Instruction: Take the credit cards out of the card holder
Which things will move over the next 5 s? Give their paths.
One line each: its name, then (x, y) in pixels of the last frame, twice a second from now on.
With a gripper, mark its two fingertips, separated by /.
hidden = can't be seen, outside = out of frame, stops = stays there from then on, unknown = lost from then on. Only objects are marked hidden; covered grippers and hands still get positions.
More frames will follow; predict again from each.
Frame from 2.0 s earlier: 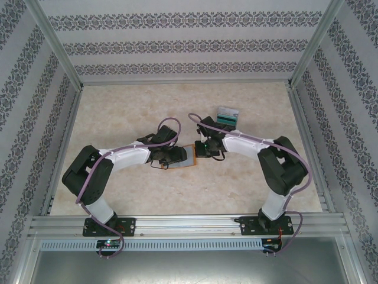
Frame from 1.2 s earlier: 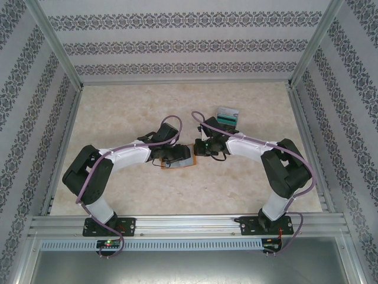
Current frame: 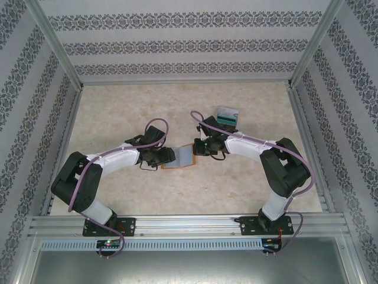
robot's left gripper: (156, 157)/(166, 154) (158, 158)/(168, 155) (164, 157)/(173, 154) (168, 155)/(178, 152) (160, 154)/(170, 151) (161, 157)/(171, 154) (163, 157)/(173, 153) (170, 156)/(180, 153) (174, 153)/(185, 150) (162, 154)/(173, 151) (162, 159)/(173, 156)

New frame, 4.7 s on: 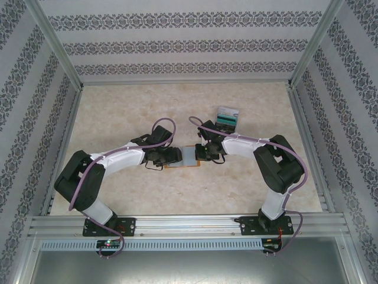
robot's left gripper: (161, 156)/(173, 153) (163, 159)/(174, 156) (170, 157)/(181, 154) (179, 152)/(190, 149) (184, 152)/(194, 150) (165, 152)/(166, 152) (166, 157)/(166, 157) stops
robot's right gripper: (197, 156)/(197, 156) (197, 156)/(197, 156) (197, 156)/(197, 156) (199, 155)/(200, 155) (204, 150)/(204, 150) (190, 146)/(192, 146) (184, 151)/(187, 152) stops

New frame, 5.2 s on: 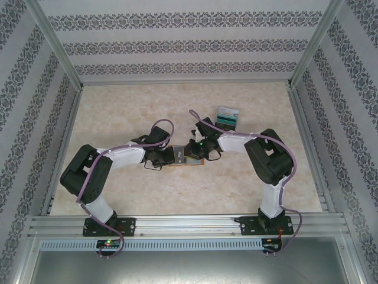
black credit card: (178, 155) (180, 155) (185, 154) (187, 154) (189, 154) (196, 147) (203, 133) (209, 118) hidden hidden hidden
robot's left gripper: (166, 157)/(167, 157) (167, 157)/(167, 157) (167, 157)/(167, 157) (167, 157)/(167, 157) (167, 157)/(167, 157) (165, 157)/(166, 156) (158, 144)/(172, 140) (149, 135)/(169, 133) (146, 136)/(166, 135) (143, 135)/(163, 134) (141, 135)/(161, 133)
robot's right gripper: (183, 154)/(185, 155) (184, 154)/(184, 154) (190, 152)/(191, 152) (186, 153)/(188, 153) (190, 153)/(190, 153) (200, 148)/(200, 148) (206, 131)/(206, 131) (214, 121)/(214, 121) (224, 123)/(224, 123) (226, 127)/(226, 126) (226, 123)/(226, 123)

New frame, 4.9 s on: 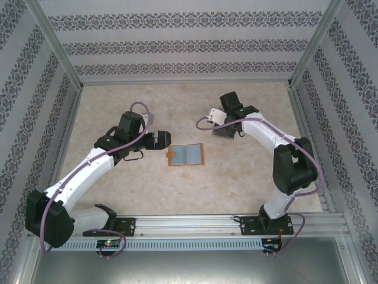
robot's left gripper: (141, 135)/(162, 133) (140, 135)/(161, 133) (140, 135)/(160, 133) (140, 135)/(160, 133) (140, 137)/(160, 135) (150, 145)/(166, 142) (160, 154)/(173, 150) (163, 155)/(174, 152) (166, 155)/(176, 152) (169, 156)/(179, 153) (168, 155)/(186, 150)
robot's right gripper: (226, 124)/(226, 124) (227, 123)/(227, 123) (225, 126)/(226, 123) (231, 112)/(232, 111) (238, 103)/(238, 103) (212, 135)/(212, 135) (205, 153)/(205, 153) (202, 155)/(202, 155) stops

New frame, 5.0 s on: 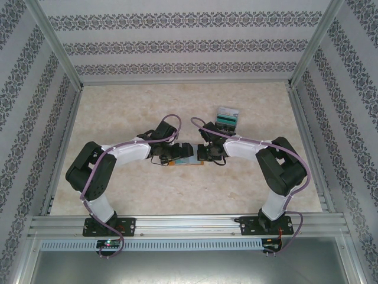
robot's left gripper: (168, 155)/(186, 150) (169, 154)/(186, 150) (167, 151)/(184, 148) (165, 151)/(182, 148) (169, 153)/(186, 150) (170, 153)/(188, 149) (172, 150)/(189, 147) (164, 148)/(174, 146) (163, 155)/(164, 155) stops
robot's right gripper: (200, 156)/(200, 156) (200, 156)/(200, 156) (199, 155)/(199, 155) (199, 155)/(199, 156) (199, 156)/(199, 156) (199, 155)/(199, 155) (205, 144)/(207, 144) (195, 143)/(197, 143) (184, 149)/(185, 149) (182, 152)/(184, 152) (181, 152)/(183, 153)

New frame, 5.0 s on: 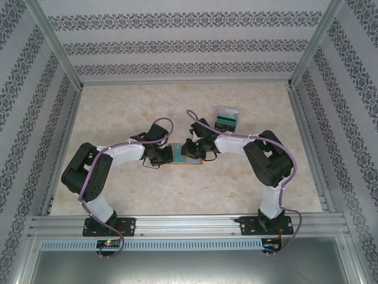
teal credit card: (178, 153) (179, 153) (179, 153) (179, 153) (182, 153) (183, 153) (182, 152) (191, 150) (202, 139) (212, 122) hidden
robot's left gripper: (164, 156)/(164, 156) (164, 156)/(165, 156) (165, 157)/(165, 157) (165, 157)/(165, 157) (165, 157)/(165, 157) (165, 157)/(165, 157) (165, 157)/(165, 157) (165, 157)/(165, 157) (166, 152)/(167, 152) (154, 140)/(173, 137) (150, 137)/(170, 136)
robot's right gripper: (181, 152)/(184, 153) (183, 152)/(185, 153) (184, 151)/(186, 152) (182, 153)/(184, 154) (185, 152)/(186, 153) (188, 152)/(190, 153) (186, 151)/(186, 152) (194, 150)/(195, 150) (205, 142)/(205, 142) (216, 124)/(216, 124) (224, 117)/(224, 116)

